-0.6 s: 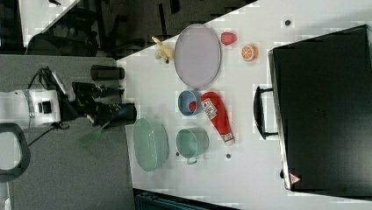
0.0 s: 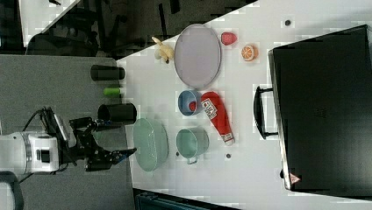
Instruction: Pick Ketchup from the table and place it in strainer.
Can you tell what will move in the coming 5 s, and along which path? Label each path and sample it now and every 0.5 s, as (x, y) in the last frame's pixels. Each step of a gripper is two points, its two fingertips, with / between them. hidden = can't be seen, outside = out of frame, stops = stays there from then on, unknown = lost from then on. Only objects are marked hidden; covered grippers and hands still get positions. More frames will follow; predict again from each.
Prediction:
red ketchup bottle: (217, 115) (217, 115) (217, 115) (217, 115) (211, 115) (205, 114) (183, 119) (153, 127) (124, 134) (125, 138) (139, 140)
robot gripper: (123, 124)/(137, 150) (151, 118)/(163, 135) (179, 112)/(189, 121) (203, 107)/(212, 108) (206, 111)/(215, 112) (209, 114)/(217, 116) (189, 121)/(197, 122) (160, 128)/(167, 128) (130, 135)/(137, 135) (129, 140)/(135, 141) (140, 145)/(146, 145)

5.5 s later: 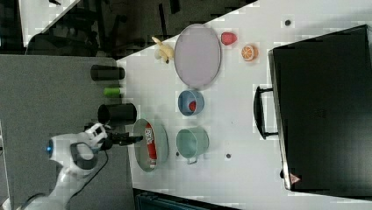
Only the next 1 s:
robot gripper: (129, 135)/(143, 138) (121, 124)/(134, 134) (114, 112)/(126, 131)

